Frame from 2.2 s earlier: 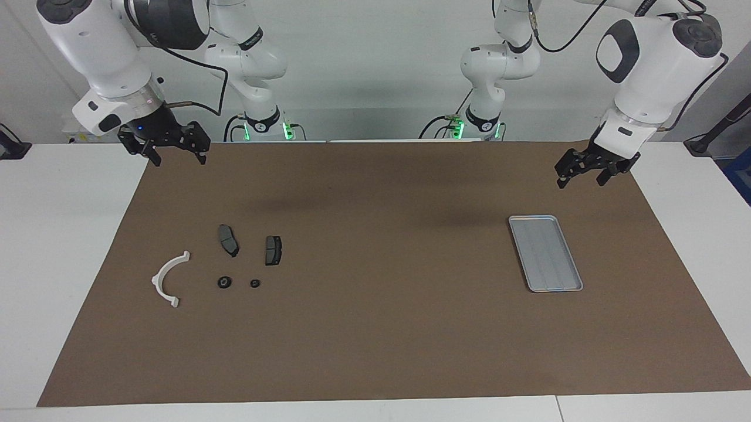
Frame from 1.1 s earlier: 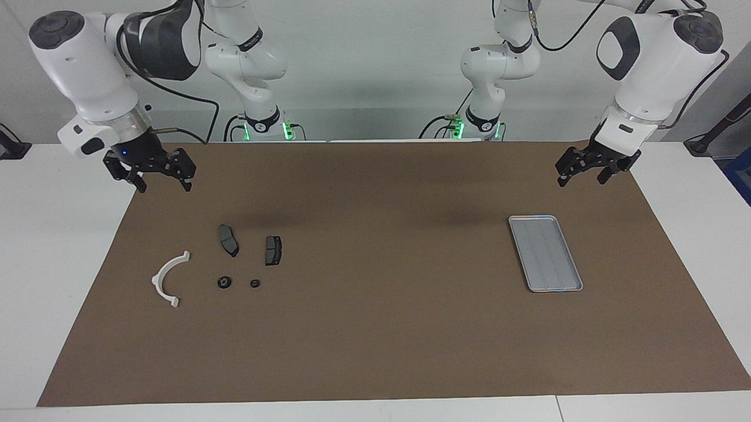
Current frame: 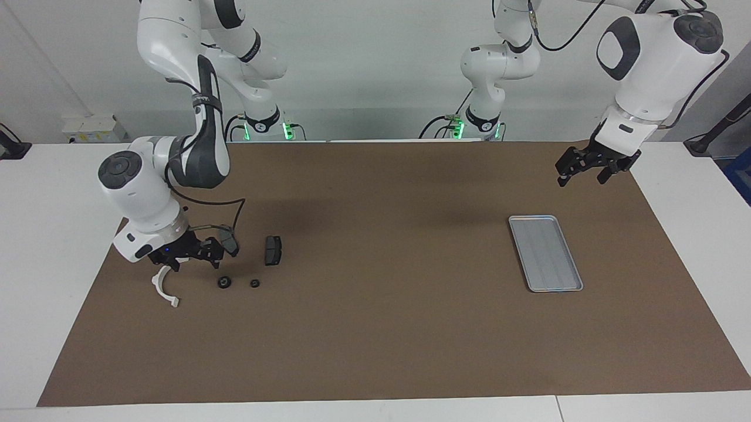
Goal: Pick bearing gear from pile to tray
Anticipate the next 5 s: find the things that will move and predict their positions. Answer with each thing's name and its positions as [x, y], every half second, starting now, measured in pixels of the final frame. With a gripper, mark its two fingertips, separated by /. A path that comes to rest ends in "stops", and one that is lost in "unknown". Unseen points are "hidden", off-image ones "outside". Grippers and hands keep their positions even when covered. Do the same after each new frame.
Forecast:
larger black bearing gear: [224, 282] [224, 282] [224, 282] [224, 282] [225, 280] [244, 265] [352, 232] [380, 240] [398, 247] stops
robot's left gripper: [564, 183]/[601, 180] [564, 183]/[601, 180] [564, 183]/[601, 180] [564, 183]/[601, 180] [564, 183]/[601, 180] [565, 182]/[601, 179] [564, 182]/[601, 179] [560, 184]/[595, 180] [542, 195]/[574, 187] [532, 198]/[560, 187] [522, 201]/[544, 185]
robot's right gripper: [182, 274]/[218, 271] [195, 283]/[230, 279] [205, 283]/[238, 280] [209, 281]/[240, 279] [218, 282]/[231, 281] [229, 268]/[243, 267] [350, 229]/[363, 229] [392, 241]/[405, 242] [393, 249]/[405, 250] [391, 251]/[403, 251] [380, 246]/[403, 248]

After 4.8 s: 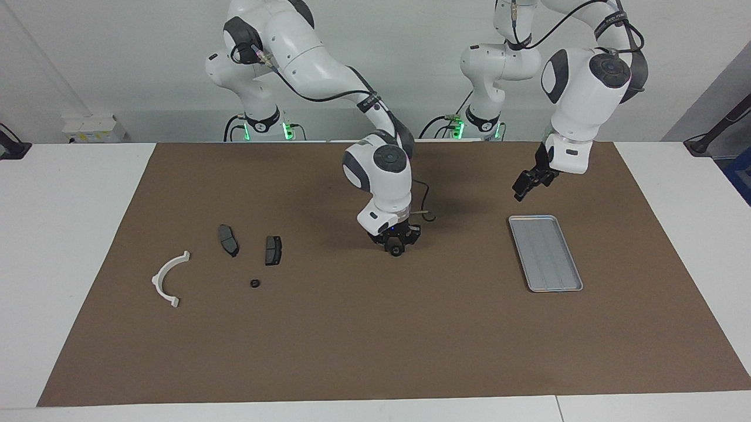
larger black bearing gear: [395, 251] [395, 251] [395, 251] [395, 251] [395, 251] [396, 251] [427, 238] [459, 226] [529, 227] [544, 230] [540, 231]
smaller black bearing gear: [255, 282] [255, 282] [255, 282] [255, 282] [255, 282] [255, 282] [255, 282] [255, 282] [256, 274] [337, 238] [387, 229]
robot's left gripper: [521, 199]/[545, 185] [492, 213]/[511, 195] [431, 237]/[451, 216] [388, 258]/[407, 237] [388, 260]/[405, 241] [391, 259]/[402, 247] [398, 253]/[405, 246] [455, 234]/[463, 227] [529, 233]/[539, 228] [542, 236]/[551, 232] [537, 236]/[546, 232]
robot's right gripper: [388, 250]/[403, 250] [314, 246]/[351, 249] [213, 268]/[252, 264] [233, 274]/[269, 269] [236, 279]/[271, 274] [237, 284]/[272, 279] [240, 285]/[273, 280] [251, 286]/[263, 284] [253, 275]/[263, 273] [330, 240]/[340, 239] [391, 235]/[400, 235]

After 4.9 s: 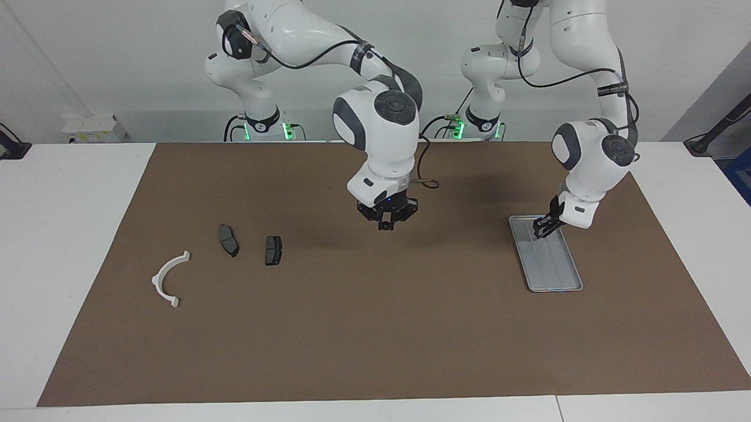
smaller black bearing gear: [385, 226] [399, 243] [397, 248] [393, 252] [393, 252] [393, 252] [393, 252] hidden hidden [406, 252] [449, 239]
robot's left gripper: [538, 236]/[547, 233] [534, 237]/[542, 233] [531, 237]/[543, 232] [533, 241]/[553, 232] [510, 248]/[528, 236] [458, 256]/[475, 240] [399, 263]/[416, 246] [389, 264]/[406, 247] [387, 263]/[399, 251] [393, 259]/[398, 253] [450, 243]/[455, 238]
robot's right gripper: [387, 231]/[396, 231] [394, 248]/[403, 248] [391, 252]/[399, 253] [390, 254]/[398, 254] [387, 255]/[398, 255] [350, 255]/[386, 258] [196, 236]/[242, 233] [145, 177]/[194, 178] [167, 172]/[208, 173] stops

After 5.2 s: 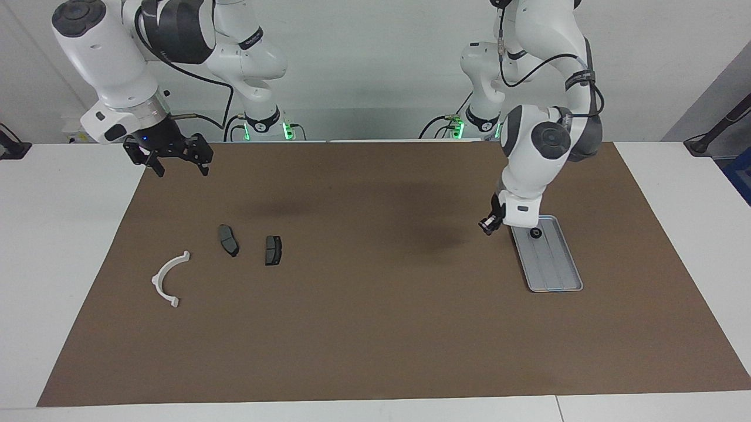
smaller black bearing gear: [487, 229] [540, 238] [548, 251] [550, 260] stops
robot's left gripper: [487, 233]/[493, 229] [542, 242]/[548, 239] [548, 258]/[554, 255] [551, 265]/[557, 262] [549, 268]/[555, 265] [548, 269]/[557, 265] [562, 264]/[586, 250] [577, 215]/[603, 201] [573, 182]/[600, 168] [568, 188]/[596, 176] [574, 187]/[605, 178]

